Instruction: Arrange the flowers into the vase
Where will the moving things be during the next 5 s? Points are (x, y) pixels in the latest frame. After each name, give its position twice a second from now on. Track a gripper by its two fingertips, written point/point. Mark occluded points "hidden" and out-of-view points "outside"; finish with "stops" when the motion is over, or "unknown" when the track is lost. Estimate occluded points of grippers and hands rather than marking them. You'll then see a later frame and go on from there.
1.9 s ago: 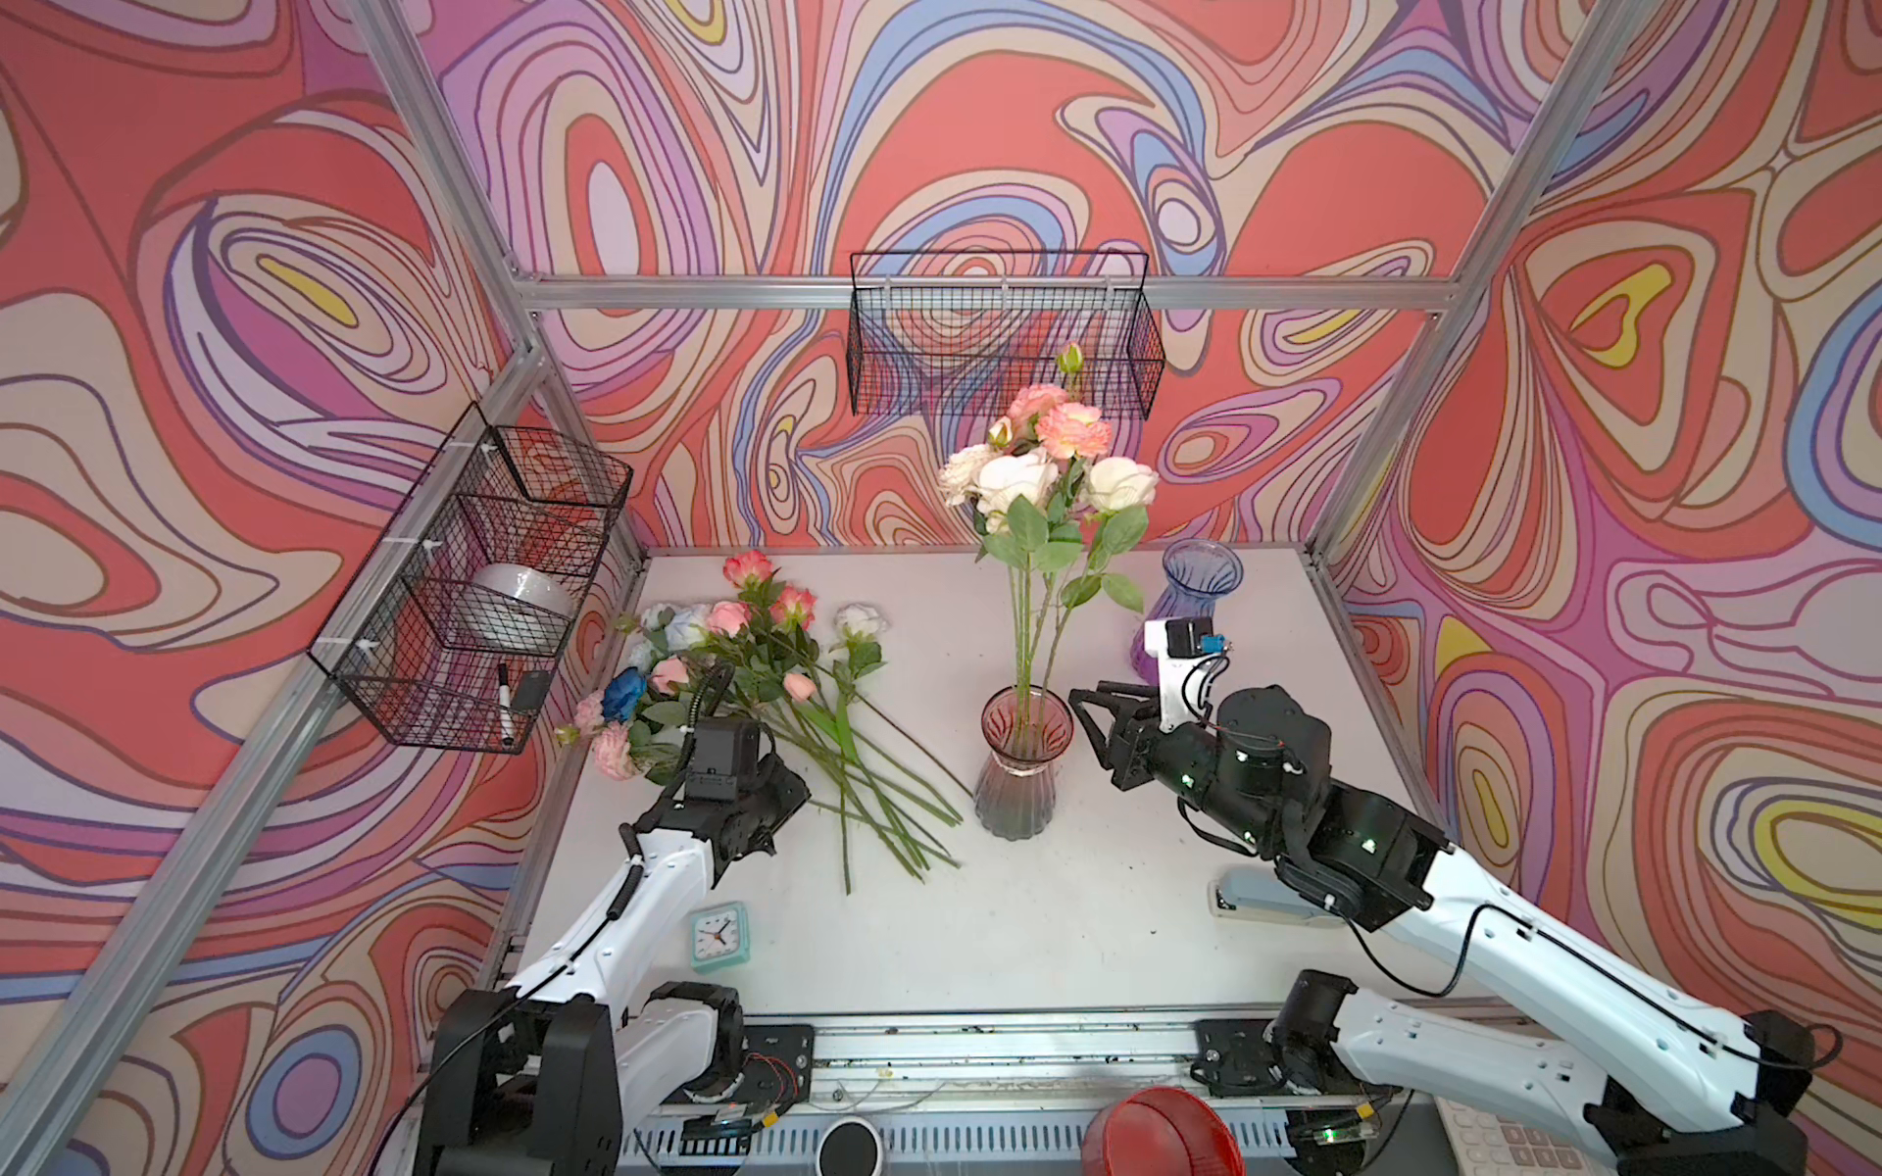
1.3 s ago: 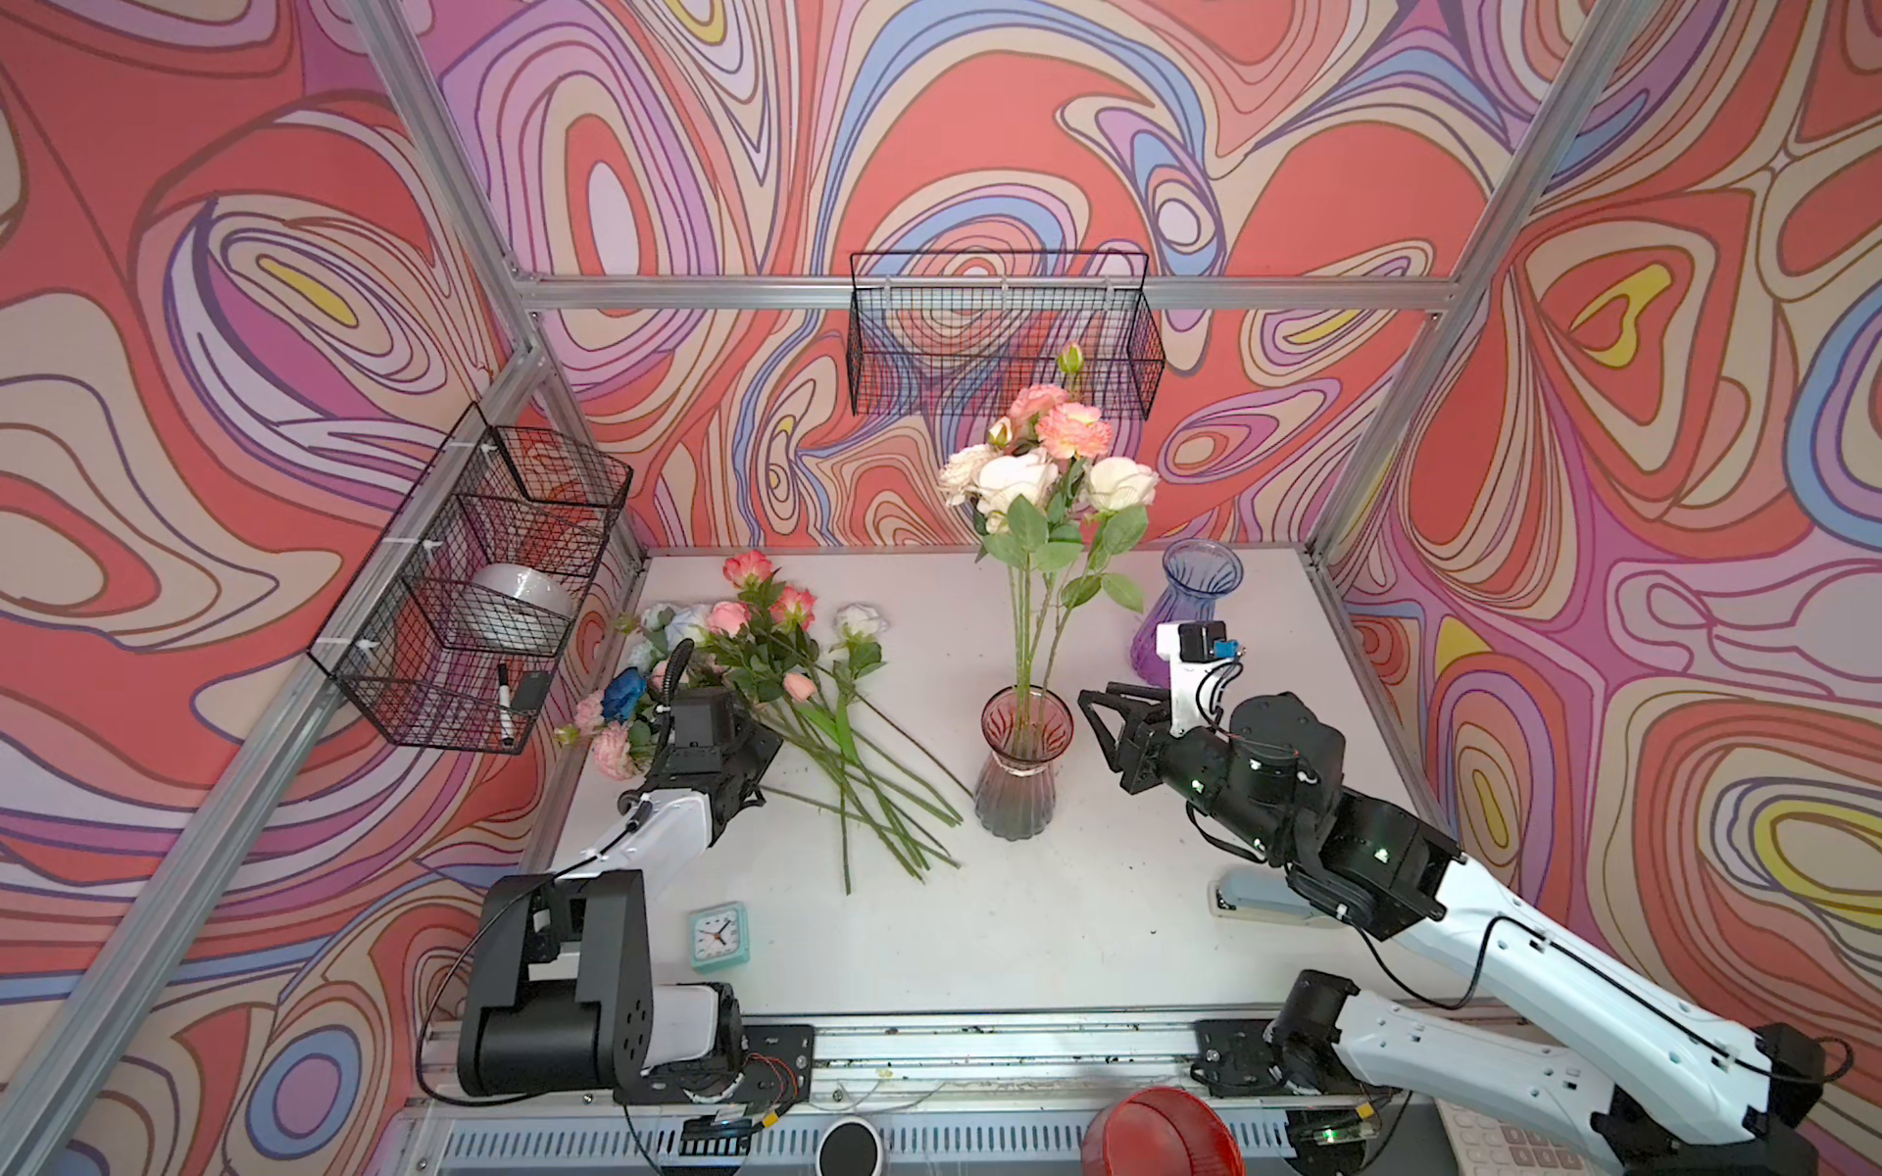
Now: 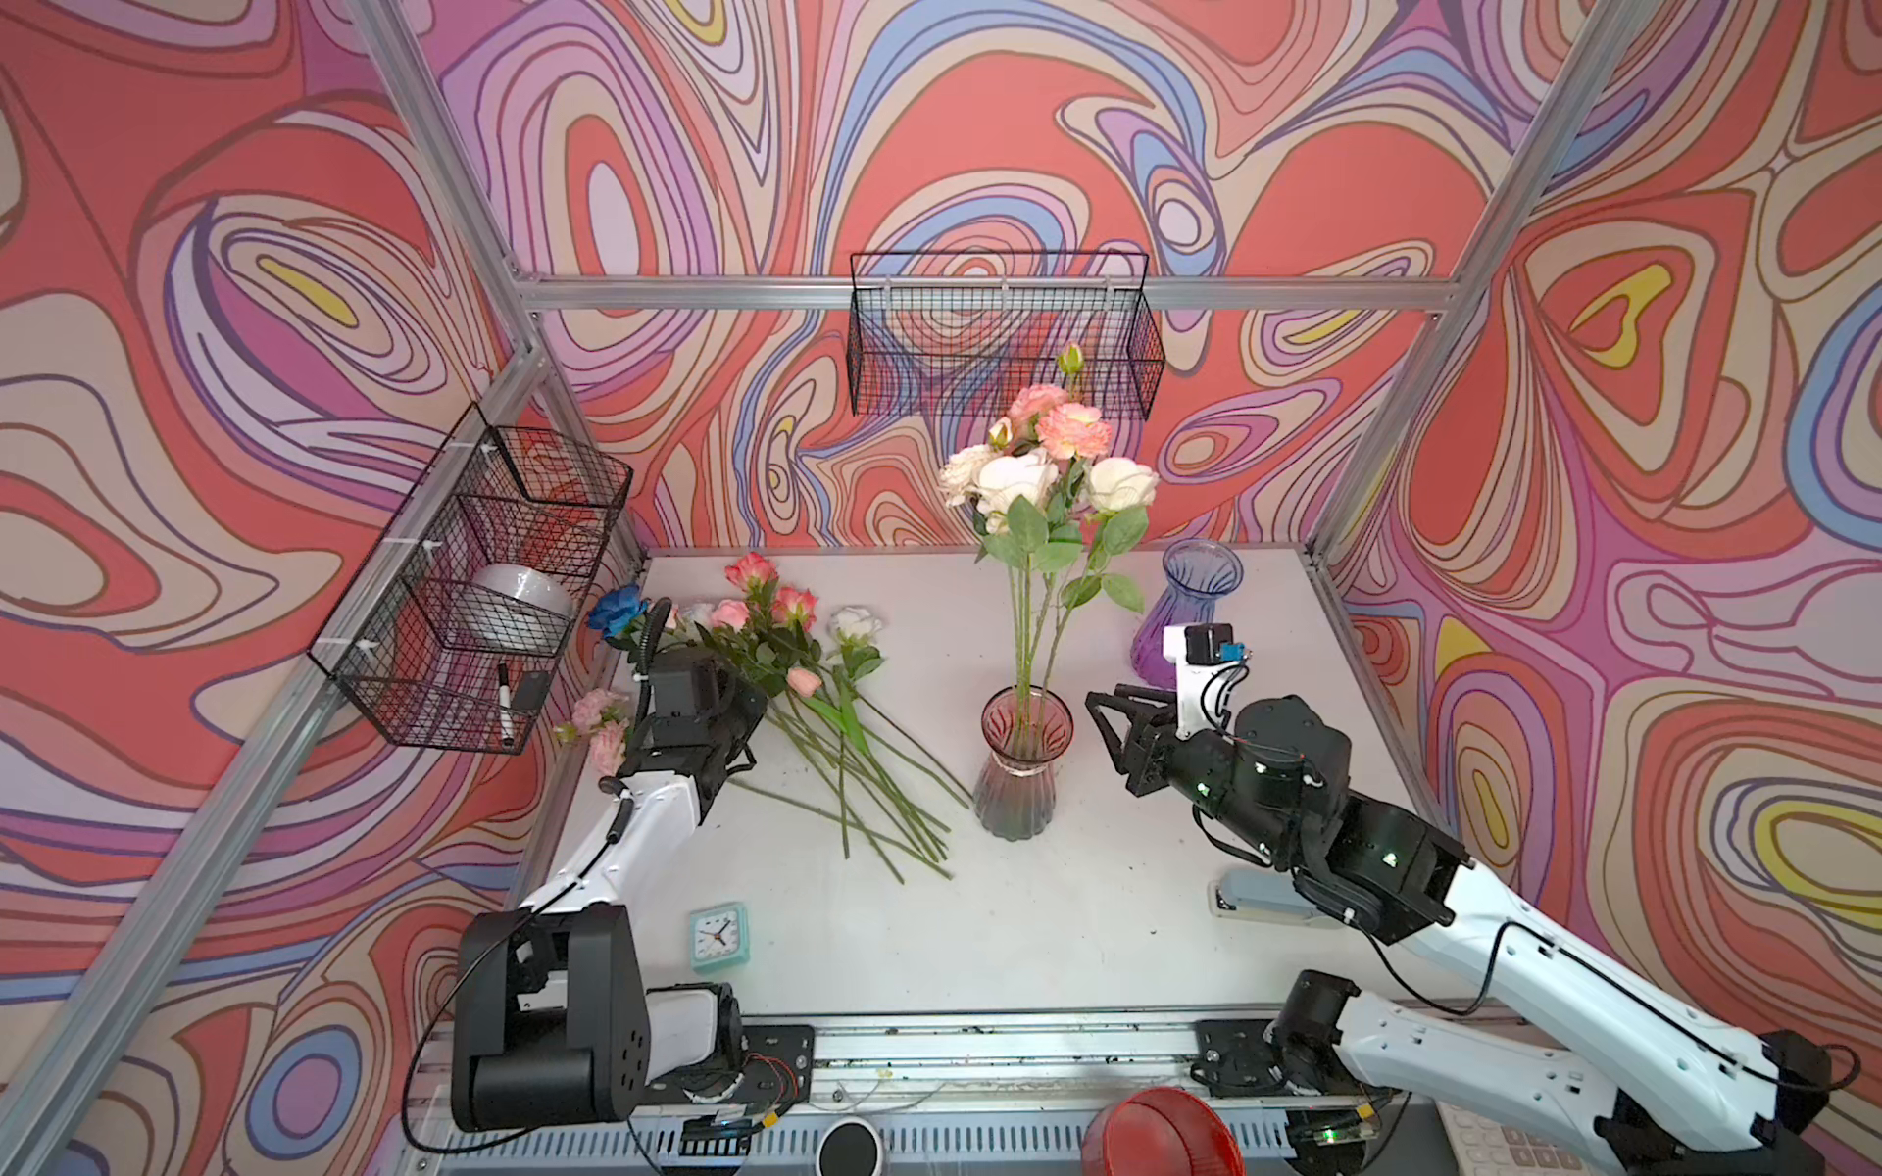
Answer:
blue rose: (720, 714) (729, 742) (736, 765) (738, 767) (738, 767) (776, 661) (824, 527) (879, 452) (944, 464) (1009, 476) (1023, 603)
single pink rose: (791, 711) (799, 738) (806, 759) stops
robot's left gripper: (753, 690)/(754, 689) (766, 697)/(793, 668) (789, 731)/(808, 713) (755, 776)/(775, 752) (764, 787)/(772, 775) (751, 724)/(752, 722) (779, 589)/(781, 588) (963, 518)/(966, 518) (999, 505)/(1001, 506) (1005, 533)/(1007, 533) (998, 595)/(1049, 616)

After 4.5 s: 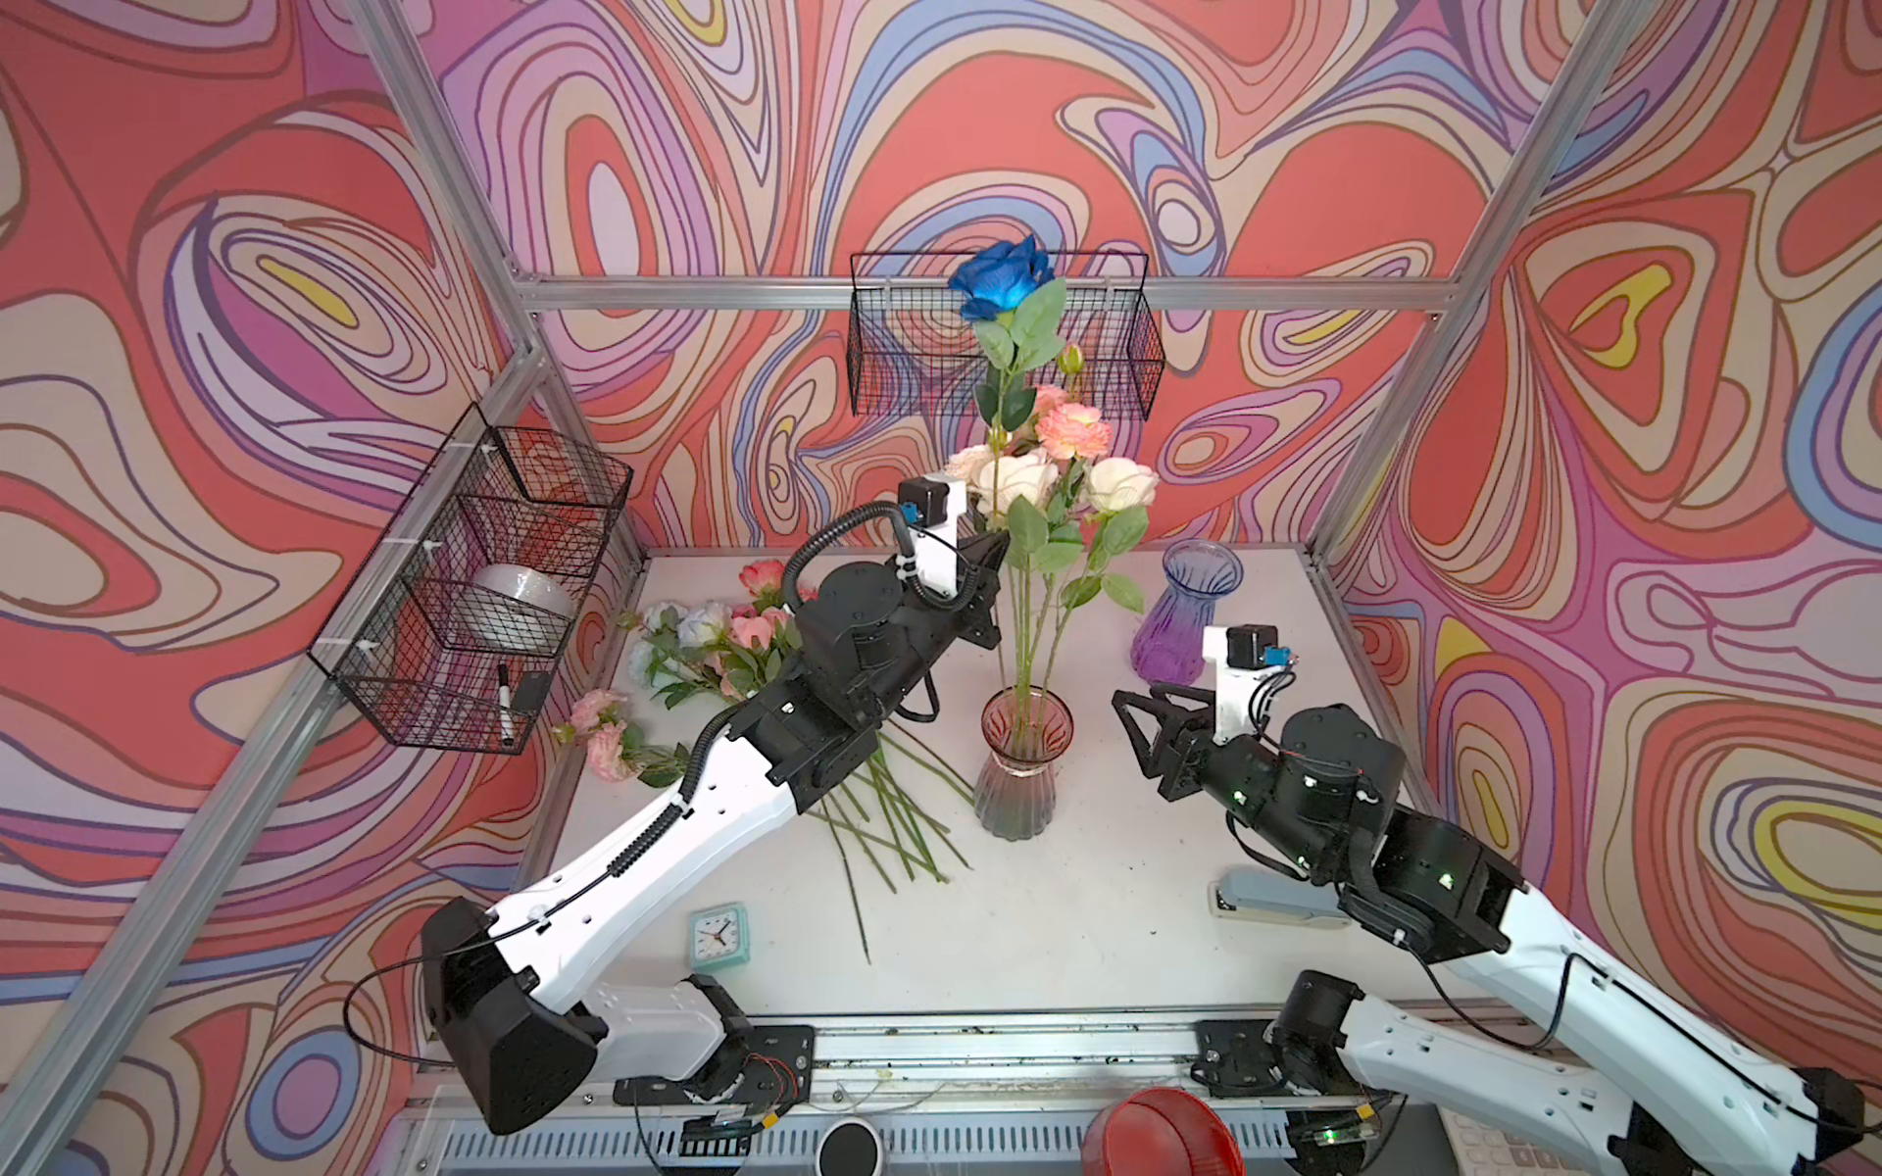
blue rose: (1009, 476) (1023, 603) stops
single pink rose: (806, 759) (806, 759) (806, 759) (806, 759) (806, 759) (806, 757) (802, 741) (783, 688) (815, 657) (848, 627) (912, 587)
robot's left gripper: (1005, 533)/(1007, 533) (998, 595)/(1049, 616) (898, 624)/(960, 640) (788, 732)/(819, 715) (787, 761)/(805, 746) (798, 738)/(804, 733) (798, 741)/(799, 740) (776, 651)/(778, 650) (841, 606)/(842, 606) (877, 621)/(877, 621) (888, 610)/(883, 629)
robot's right gripper: (1116, 695)/(1148, 688) (1115, 696)/(1149, 688) (1110, 701)/(1147, 692) (1110, 706)/(1144, 698) (1116, 705)/(1149, 697) (1116, 707)/(1150, 699) (1116, 708)/(1150, 700) (1108, 706)/(1145, 696) (950, 754)/(972, 726) (881, 742)/(892, 724) (880, 721)/(880, 721)

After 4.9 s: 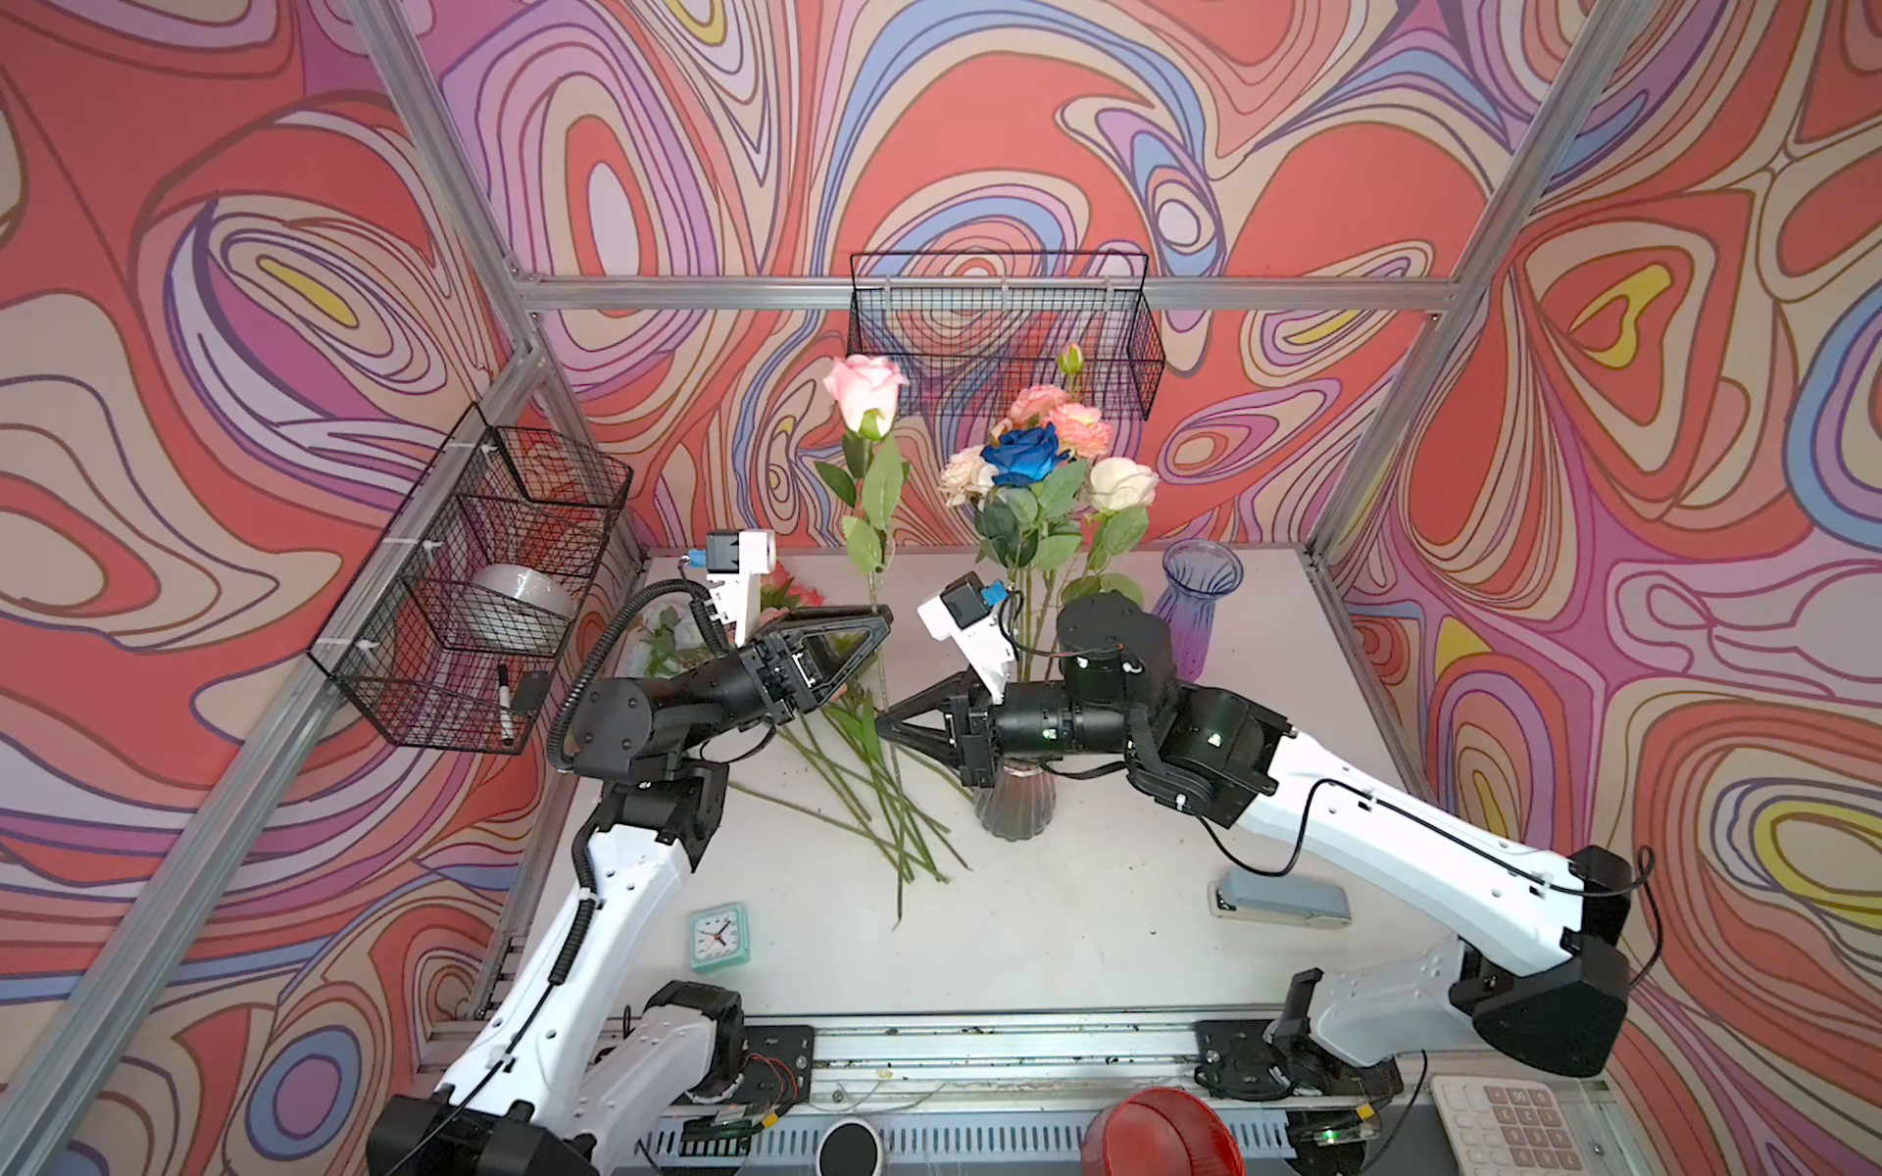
single pink rose: (873, 603) (1064, 523) (1103, 488) (1068, 547) (1071, 610) stops
light pink two-bloom peony stem: (700, 773) (700, 773) (700, 773) (700, 773) (700, 773) (700, 773) (700, 773) (700, 773) (703, 773) (709, 697) (751, 509)
robot's left gripper: (889, 615)/(886, 626) (828, 610)/(848, 622) (799, 662)/(842, 653) (801, 672)/(844, 661) (801, 698)/(846, 676) (772, 751)/(819, 710) (765, 839)/(784, 815) (758, 816)/(782, 780) (774, 801)/(779, 793) (751, 732)/(753, 730) (758, 641)/(761, 639)
robot's right gripper: (878, 724)/(878, 724) (996, 669)/(996, 669) (1065, 619)/(1065, 619) (1049, 636)/(1049, 636) (1027, 702)/(1069, 689) (1062, 719)/(1101, 704) (1082, 721)/(1115, 707) (1090, 723)/(1123, 710) stops

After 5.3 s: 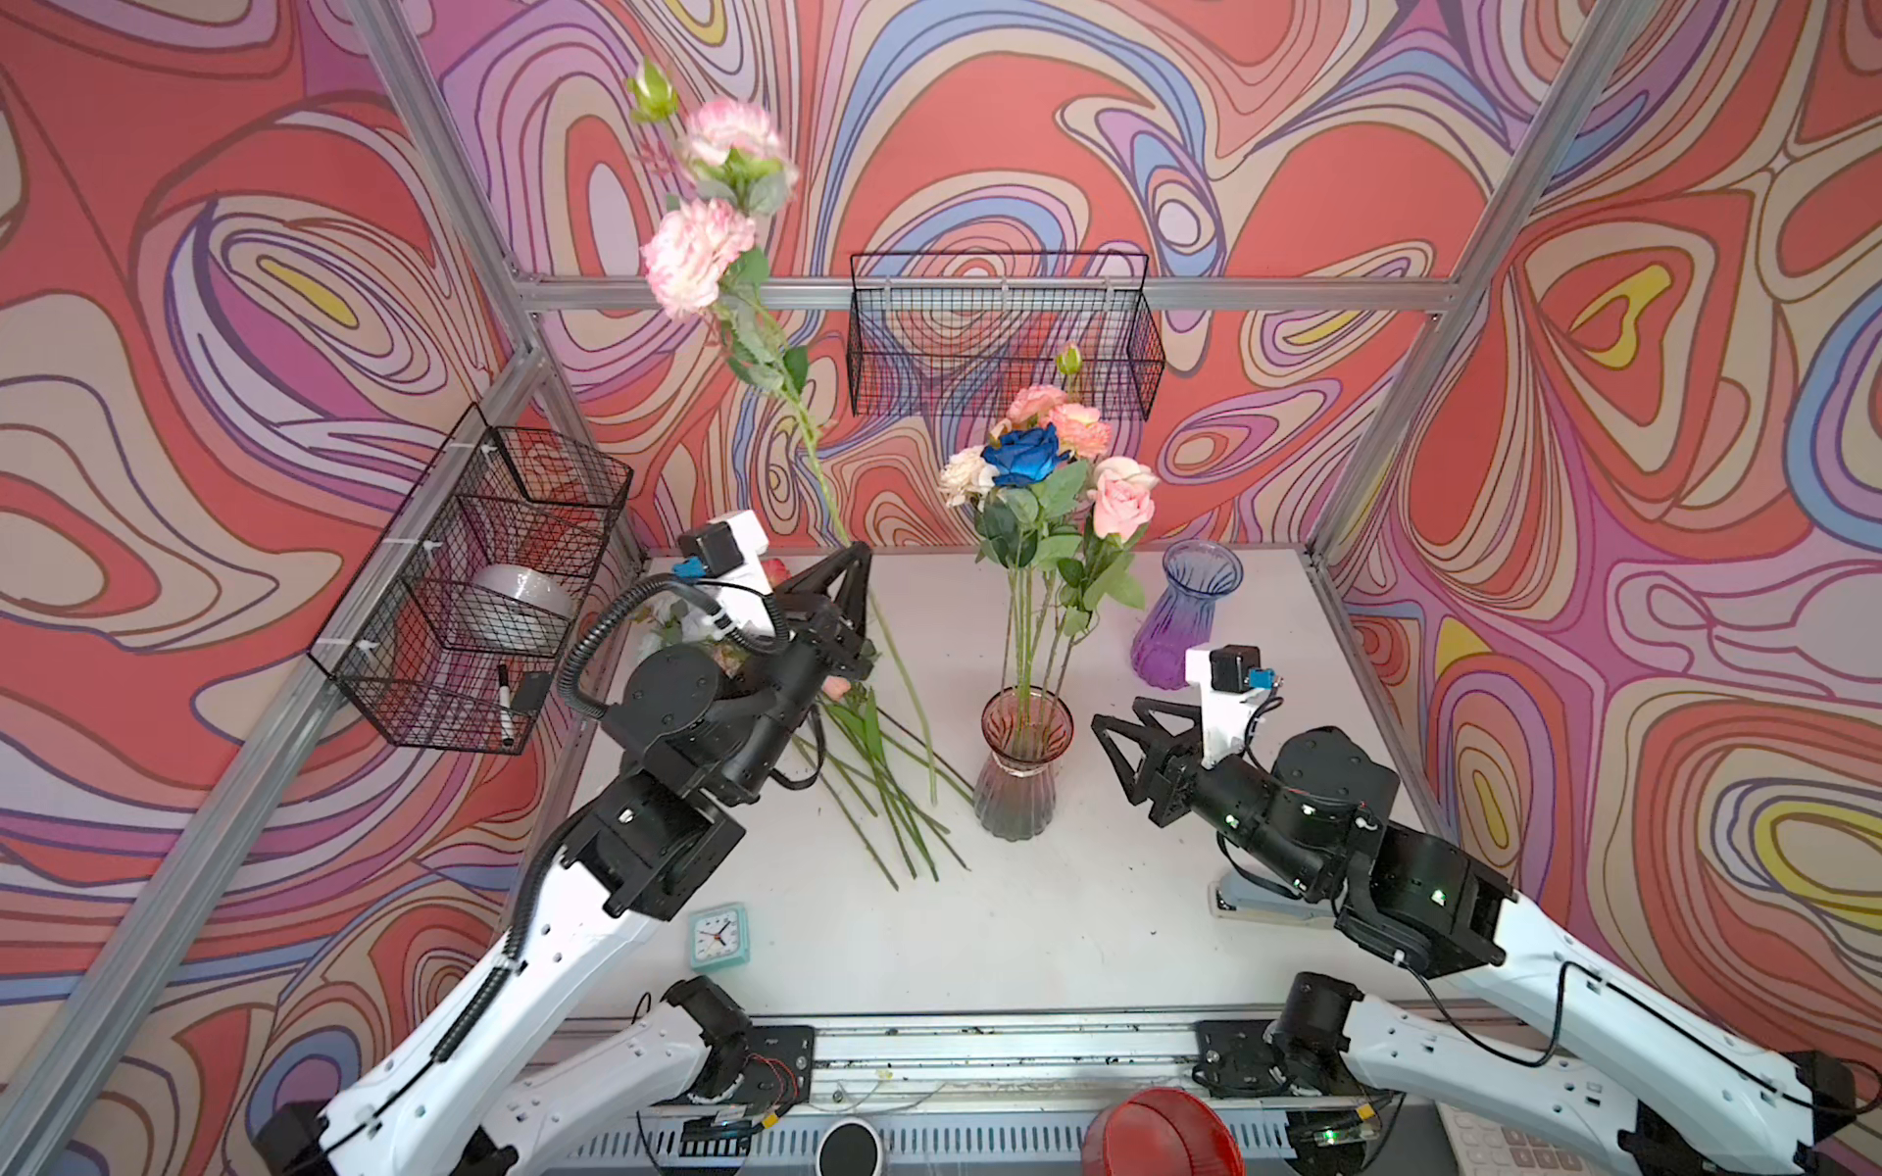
light pink two-bloom peony stem: (776, 397) (923, 329) (982, 465) (997, 514) (1015, 544) (1015, 563) stops
peach-pink multi-bloom flower stem: (800, 729) (800, 729) (800, 729) (800, 729) (800, 729) (800, 729) (800, 729) (800, 729) (786, 708) (751, 656) (716, 604)
robot's left gripper: (863, 547)/(867, 547) (988, 503)/(991, 504) (1005, 589)/(1009, 590) (1002, 628)/(1005, 629) (1003, 664)/(1007, 665) (967, 652)/(1017, 666) (849, 689)/(895, 681) (801, 774)/(822, 759) (817, 784)/(829, 775) (811, 765)/(813, 764) (767, 679)/(769, 677)

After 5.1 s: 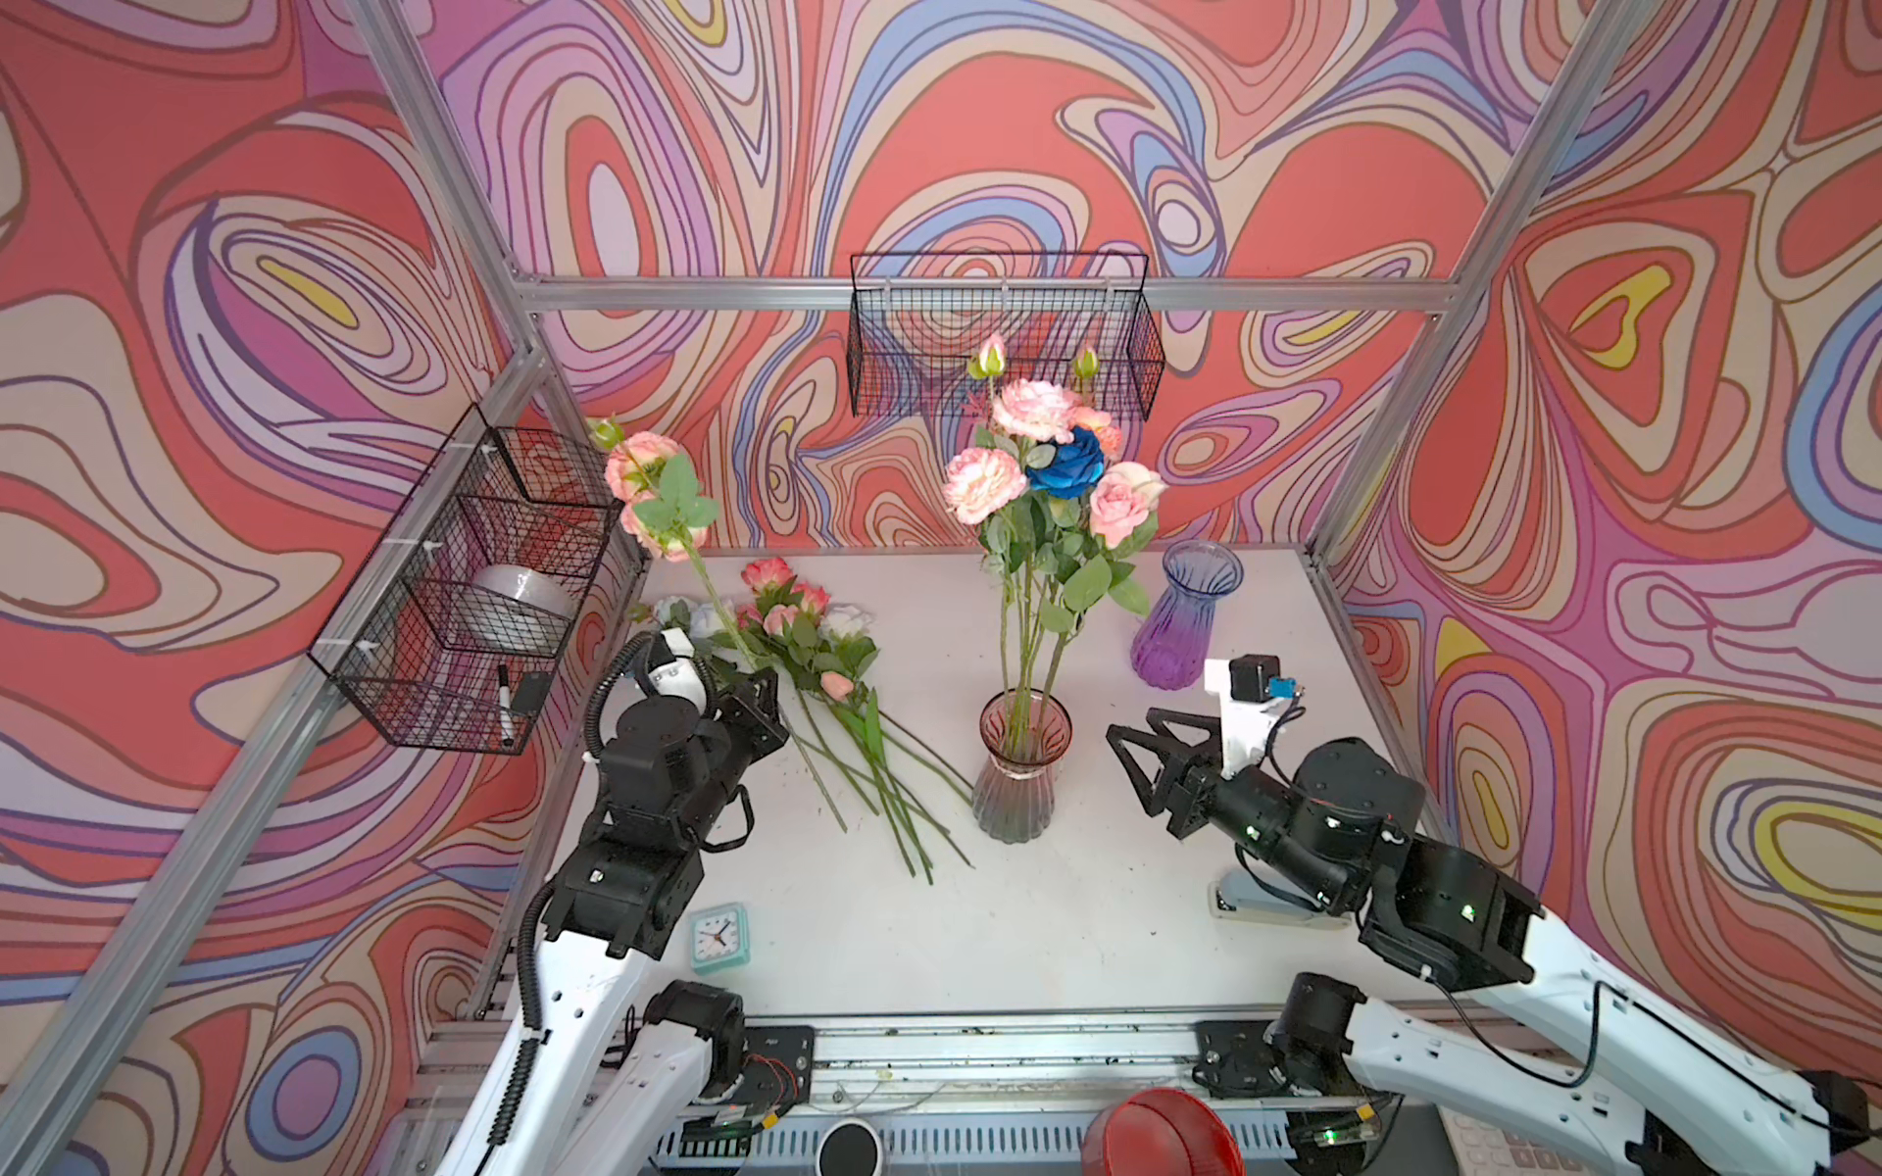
peach-pink multi-bloom flower stem: (709, 594) (815, 539) (893, 509) (937, 517) (1041, 500) (1069, 508) (991, 583) (991, 607) (991, 630) stops
robot's left gripper: (769, 673)/(771, 672) (862, 659)/(863, 660) (898, 685)/(898, 686) (917, 706)/(916, 707) (881, 672)/(898, 707) (853, 679)/(890, 701) (843, 692)/(885, 705) (821, 716)/(871, 709) (821, 779)/(841, 763) (765, 748)/(778, 731) (763, 728)/(778, 709)
robot's right gripper: (1110, 729)/(1145, 715) (1060, 729)/(1086, 702) (925, 671)/(940, 641) (882, 630)/(882, 629) (1013, 610)/(1013, 610) (1009, 583)/(1009, 583) (971, 673)/(989, 661) (1004, 701)/(1035, 680) (1036, 714)/(1059, 697) (1055, 720)/(1076, 704) (1074, 720)/(1097, 704)

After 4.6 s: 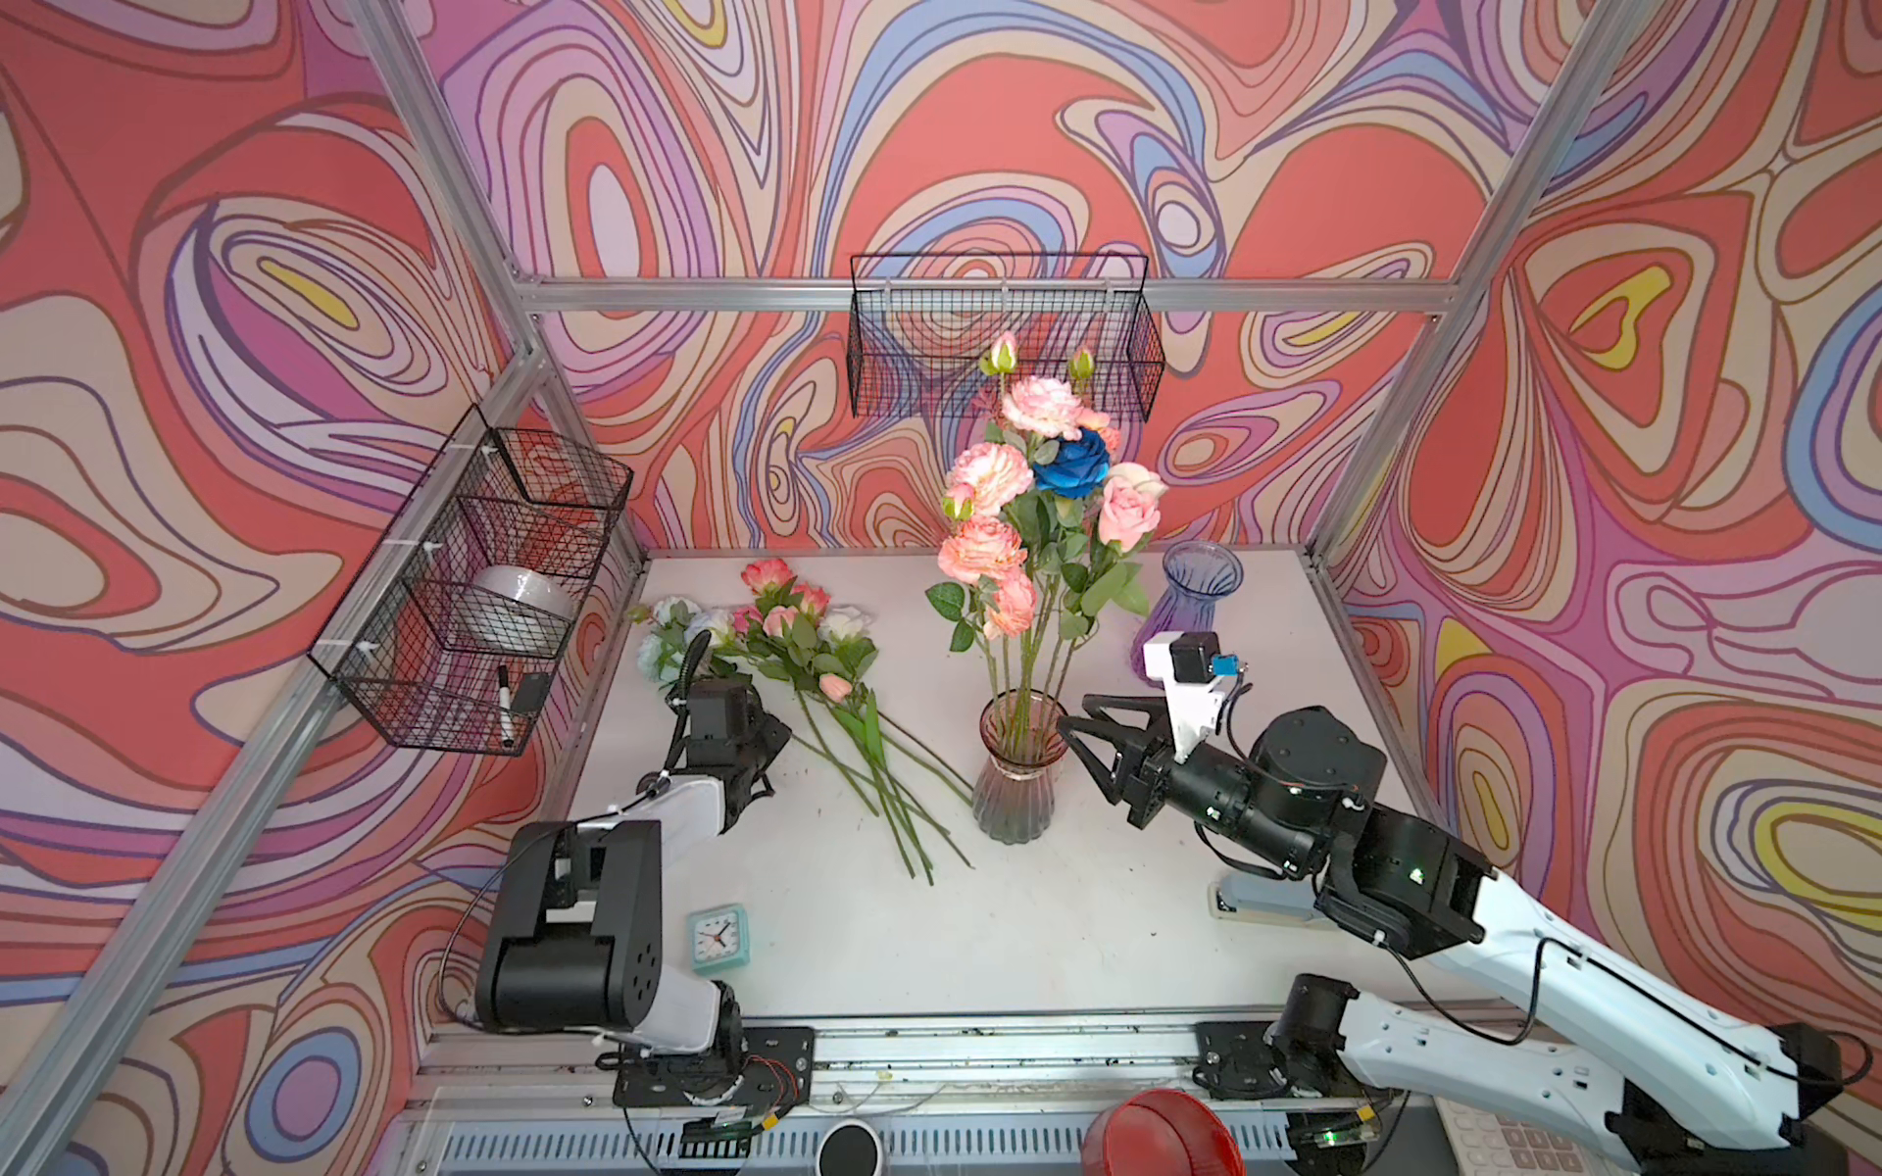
pale blue peony stem: (764, 711) (764, 711) (759, 711) (742, 699) (750, 640) (785, 550) (866, 495) (1037, 409) (1209, 323) (1189, 371) (1126, 490)
robot's left gripper: (761, 735)/(775, 717) (766, 724)/(777, 708) (768, 712)/(770, 710) (730, 702)/(731, 700) (755, 653)/(757, 651) (828, 641)/(829, 642) (831, 646)/(831, 648) (791, 635)/(811, 678) (782, 671)/(821, 678) stops
robot's right gripper: (1059, 720)/(1081, 703) (1075, 721)/(1097, 705) (1077, 720)/(1099, 704) (1076, 720)/(1100, 703) (1033, 743)/(1051, 716) (864, 775)/(882, 742) (834, 777)/(834, 776) (920, 739)/(920, 739) (1053, 624)/(1053, 624) (1061, 606)/(1061, 606) (1037, 672)/(1038, 671)

